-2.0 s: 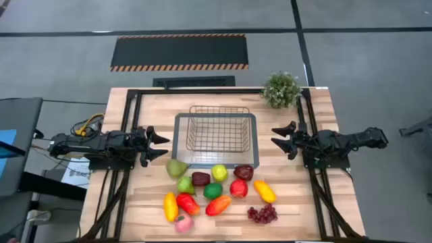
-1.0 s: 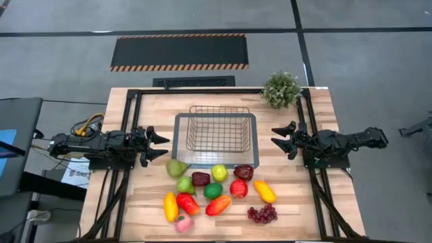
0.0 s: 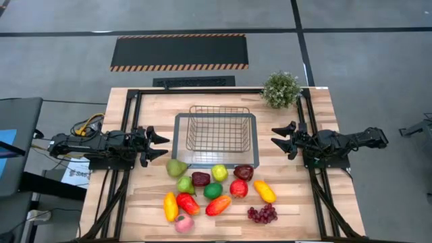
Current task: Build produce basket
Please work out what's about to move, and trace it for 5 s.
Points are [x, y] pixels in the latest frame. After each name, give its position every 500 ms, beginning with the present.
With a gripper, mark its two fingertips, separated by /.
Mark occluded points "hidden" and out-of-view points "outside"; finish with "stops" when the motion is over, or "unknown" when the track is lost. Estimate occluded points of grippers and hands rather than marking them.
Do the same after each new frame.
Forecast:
robot's left gripper: [170, 141]/[169, 151] [169, 137]/[169, 145] [168, 131]/[168, 134] [166, 127]/[164, 127] [164, 124]/[163, 127] [153, 138]/[160, 148] [163, 148]/[166, 164] [175, 152]/[176, 169] [175, 157]/[176, 173] [173, 162]/[175, 177] [173, 162]/[174, 176]
robot's right gripper: [271, 139]/[272, 130] [271, 139]/[272, 130] [271, 139]/[272, 130] [274, 130]/[273, 126] [284, 119]/[280, 118] [291, 118]/[288, 112] [278, 128]/[279, 121] [276, 129]/[277, 122] [276, 133]/[278, 125] stops

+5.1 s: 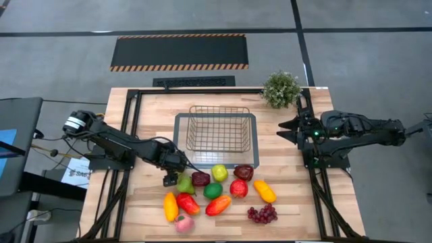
olive green pear: [176, 168] [177, 167] [177, 166] hidden [194, 127] [199, 120] hidden [211, 128] [208, 131] [206, 133] [206, 134]
robot's left gripper: [173, 162]/[175, 176] [173, 162]/[176, 176] [173, 160]/[176, 174] [176, 154]/[180, 169] [188, 126]/[197, 138] [203, 121]/[213, 131] [209, 122]/[213, 136] [208, 122]/[208, 136] [206, 126]/[205, 139] [204, 129]/[202, 142] [204, 130]/[202, 143]

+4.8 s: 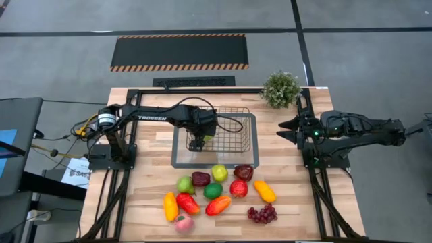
olive green pear: [206, 133] [206, 135] [210, 142] stops
robot's left gripper: [204, 129]/[202, 143] [204, 130]/[202, 144] [204, 130]/[202, 145] [197, 135]/[197, 151] [183, 166]/[184, 186] [183, 176]/[183, 194] [187, 178]/[192, 194] [182, 173]/[191, 188] [180, 175]/[189, 190] [183, 177]/[191, 192] [183, 178]/[190, 190]

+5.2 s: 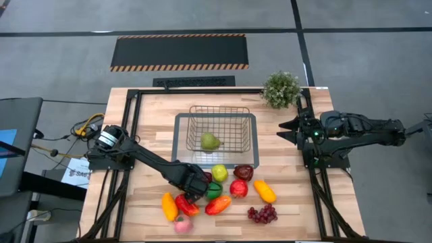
bright green pear: hidden hidden [207, 134] [210, 122] [207, 124] [207, 126] [208, 127] [211, 128] stops
robot's left gripper: [182, 178]/[189, 189] [181, 172]/[190, 181] [199, 137]/[209, 142] [202, 121]/[213, 125] [201, 123]/[212, 126] [199, 121]/[212, 126] [201, 123]/[214, 128] [197, 146]/[202, 161] [197, 164]/[202, 180] [201, 169]/[204, 185] [200, 172]/[203, 186]

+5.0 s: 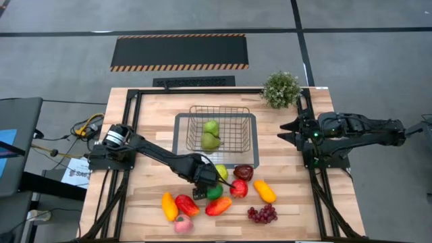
dark red apple: hidden hidden [208, 170] [219, 133] [221, 113] hidden hidden [229, 132] [227, 130] stops
red-orange mango: [219, 206] [223, 214] stops
robot's left gripper: [200, 172]/[203, 186] [198, 172]/[201, 184] [201, 167]/[205, 178] [213, 119]/[222, 128] [216, 116]/[226, 122] [216, 121]/[226, 127] [216, 120]/[227, 126] [215, 118]/[227, 124] [235, 124]/[242, 136] [235, 156]/[236, 172] [224, 172]/[219, 188]

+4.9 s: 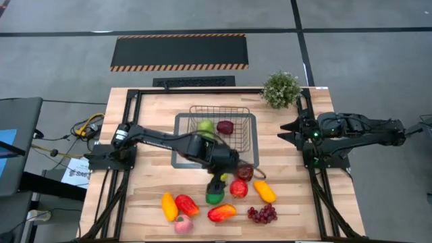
yellow-green apple: [219, 173] hidden [219, 173] [219, 173] [219, 173] [219, 173] [219, 173] [219, 173] [219, 173] [220, 166] [222, 159]
robot's left gripper: [227, 170]/[224, 186] [224, 169]/[215, 183] [227, 163]/[218, 175] [227, 165]/[218, 176] [226, 163]/[219, 176] [229, 162]/[224, 176] [226, 162]/[222, 177] [225, 163]/[221, 177] [222, 165]/[219, 177] [226, 165]/[224, 177] [230, 160]/[229, 173]

